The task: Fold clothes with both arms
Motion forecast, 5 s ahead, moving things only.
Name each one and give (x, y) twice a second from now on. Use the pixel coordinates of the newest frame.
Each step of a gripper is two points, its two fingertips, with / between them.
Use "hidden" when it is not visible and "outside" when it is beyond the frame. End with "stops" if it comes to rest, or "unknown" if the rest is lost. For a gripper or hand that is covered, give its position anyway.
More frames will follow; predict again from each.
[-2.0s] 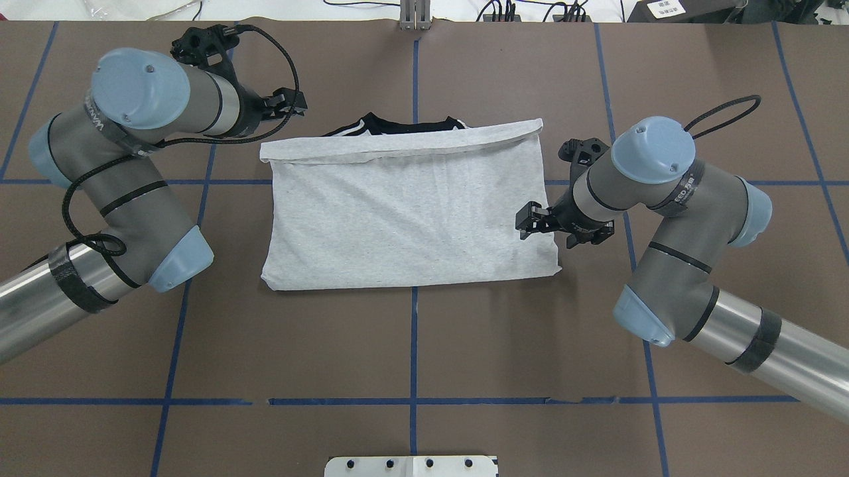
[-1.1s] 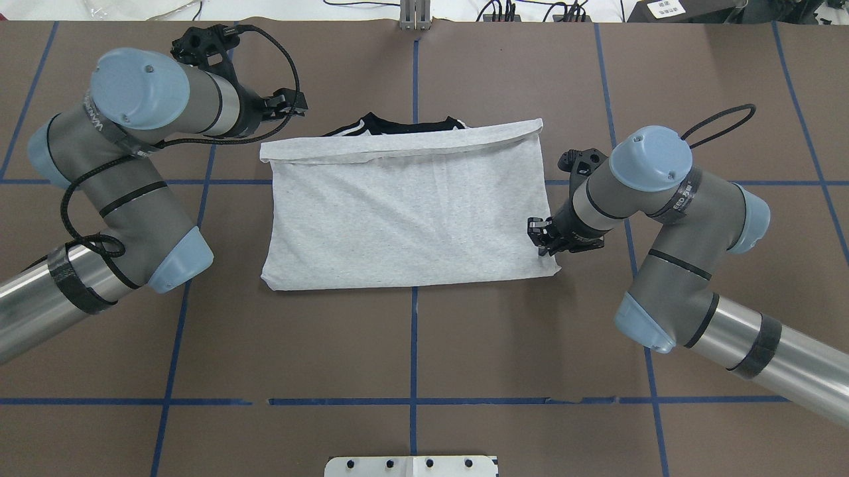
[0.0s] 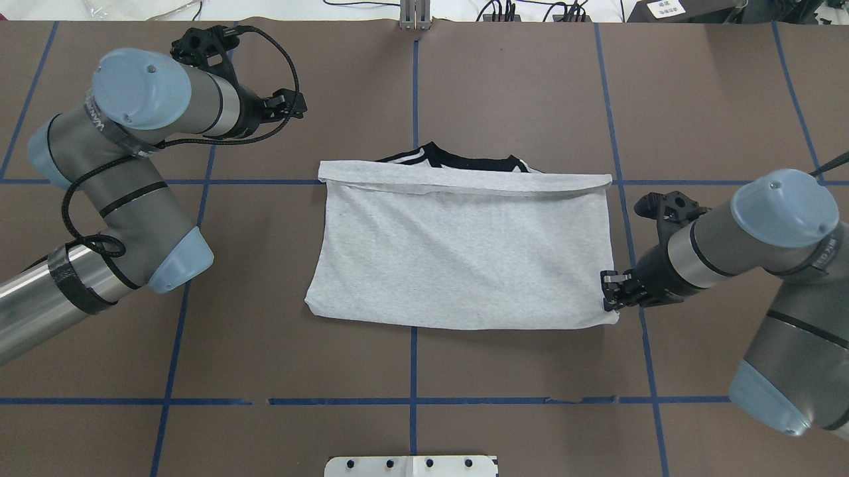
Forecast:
grey shirt with black trim: (464, 246) (502, 306) (517, 335) (517, 339) (517, 339) (517, 339) (517, 339) (517, 336) (501, 322) (463, 291) (438, 265)
robot's left gripper: (252, 127)/(299, 113) (251, 127)/(298, 112) (252, 126)/(299, 111) (275, 171)/(322, 155) (327, 298)/(373, 277) (342, 349)/(387, 328) (348, 341)/(380, 326) (361, 329)/(364, 327) (346, 281)/(346, 281) (325, 207)/(326, 207) (327, 147)/(327, 147)
robot's right gripper: (605, 308)/(606, 308) (623, 410)/(624, 410) outside/(634, 476) (583, 402)/(634, 398) (598, 296)/(649, 302) (601, 263)/(651, 272) stops

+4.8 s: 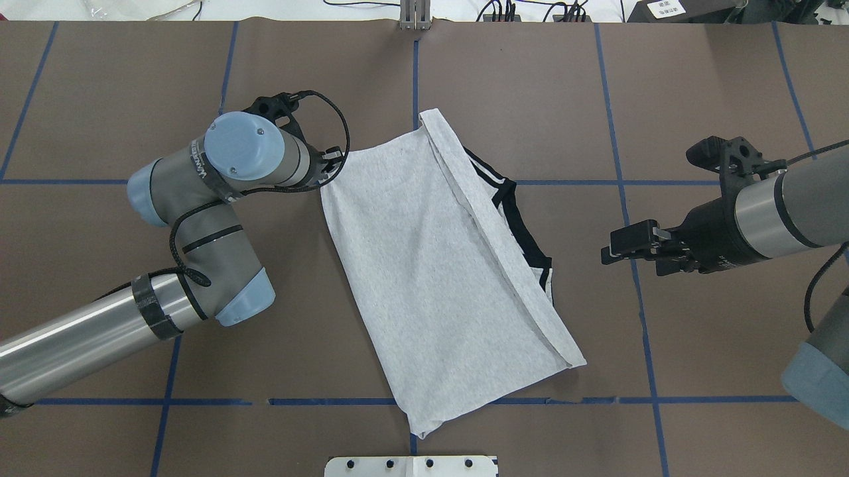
grey shirt with black trim: (442, 273) (433, 255) (424, 237) (419, 228) stops
robot's left gripper: (323, 172)/(324, 171) (343, 125)/(343, 125) (353, 103)/(358, 102) (325, 99)/(363, 89) (292, 122)/(335, 112) (255, 145)/(304, 137) (247, 154)/(297, 146) (247, 155)/(297, 147) (248, 156)/(299, 147) (250, 157)/(300, 148) (254, 161)/(304, 152)
robot's right gripper: (603, 257)/(654, 268) (604, 257)/(654, 268) (603, 257)/(654, 268) (594, 251)/(644, 262) (551, 247)/(601, 255) (479, 256)/(531, 256) (455, 282)/(505, 277) (473, 305)/(522, 295) (477, 315)/(525, 303) (486, 314)/(535, 303) (520, 311)/(569, 297)

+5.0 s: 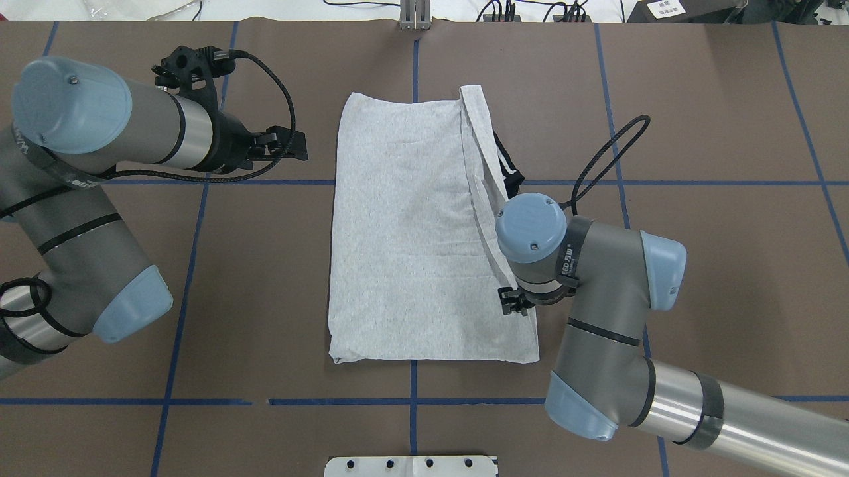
robot's right gripper: (526, 310)/(575, 297) (546, 284)/(597, 270) (492, 243)/(540, 229) (482, 239)/(527, 225) (490, 238)/(535, 225) (519, 224)/(564, 210) (539, 205)/(585, 190) (489, 176)/(534, 160) (478, 170)/(521, 154) (473, 179)/(515, 163) (478, 182)/(519, 164)

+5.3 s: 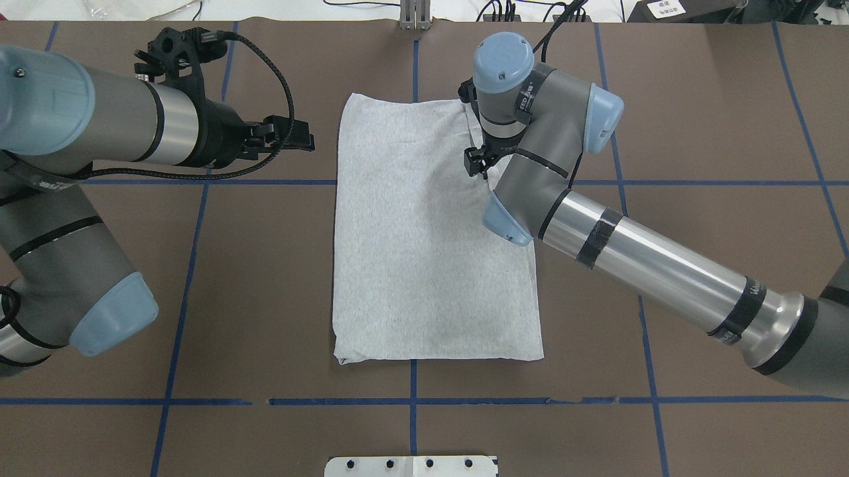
robot's left gripper: (259, 151)/(311, 143) (263, 149)/(315, 141) (264, 148)/(316, 140) (278, 177)/(330, 164) (333, 286)/(383, 265) (339, 330)/(387, 310) (325, 339)/(373, 319) (324, 352)/(372, 333) (325, 352)/(371, 334) (335, 350)/(364, 338) (338, 349)/(363, 339)
robot's right gripper: (486, 175)/(527, 157) (507, 162)/(548, 143) (527, 144)/(570, 126) (521, 138)/(566, 123) (539, 182)/(586, 171) (540, 214)/(589, 206) (534, 221)/(583, 214) stops

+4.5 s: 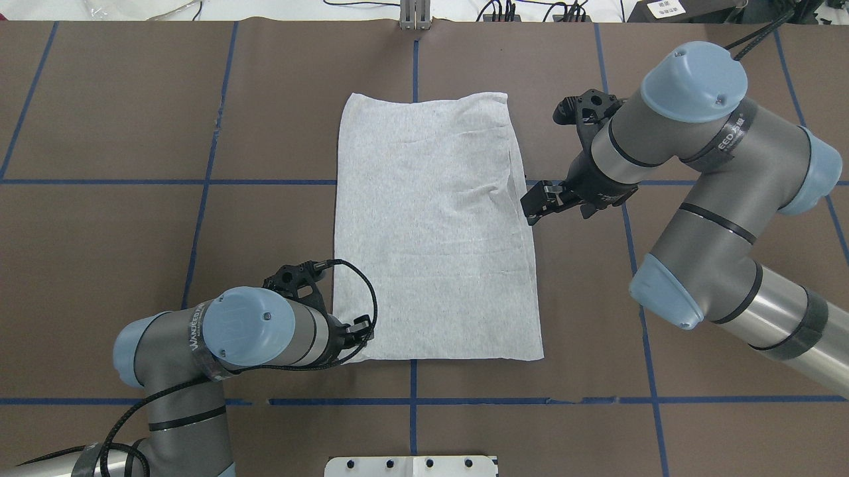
robot's left gripper: (335, 350)/(364, 338) (338, 349)/(363, 339) (352, 345)/(356, 344) (360, 344)/(362, 343) stops
robot's right gripper: (530, 220)/(580, 214) (531, 220)/(581, 214) (531, 220)/(581, 214) (517, 236)/(569, 238) (484, 282)/(536, 297) (473, 320)/(521, 346) (477, 333)/(521, 362) (482, 333)/(526, 362) (485, 335)/(528, 363) (485, 336)/(525, 363) (482, 342)/(512, 362)

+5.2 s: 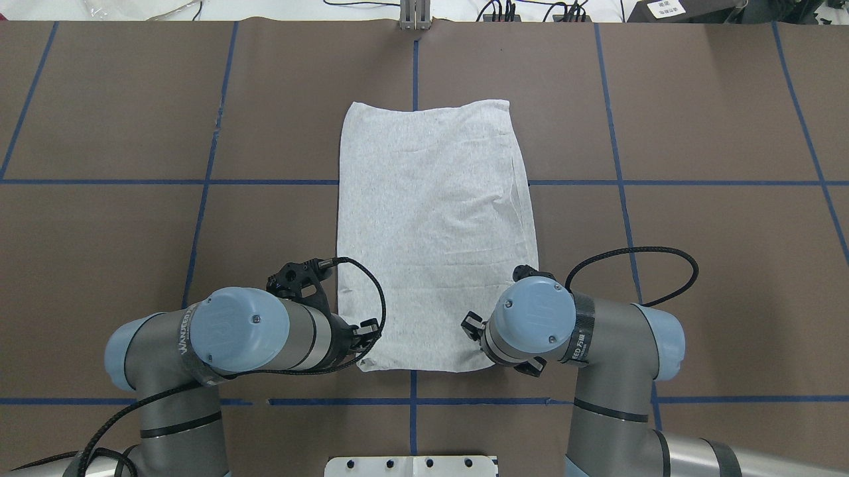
grey shirt with black trim: (436, 240) (438, 243) (423, 277) (407, 316) (401, 309) (401, 277) (400, 266) (400, 255) stops
robot's left gripper: (361, 346)/(363, 345) (362, 346)/(364, 345) (356, 367)/(358, 366) (334, 441)/(336, 441) (326, 441)/(328, 440) (315, 338)/(317, 336) (312, 278)/(314, 277) (304, 232)/(318, 222) (245, 168)/(289, 141) (218, 145)/(267, 126) (82, 72)/(139, 72)
robot's right gripper: (487, 347)/(502, 357) (486, 348)/(491, 351) (481, 349)/(485, 353) (476, 391)/(481, 395) (463, 393)/(469, 397) (452, 300)/(457, 304) (434, 243)/(439, 246) (419, 194)/(432, 204) (411, 139)/(450, 173) (446, 114)/(491, 142) (581, 80)/(631, 92)

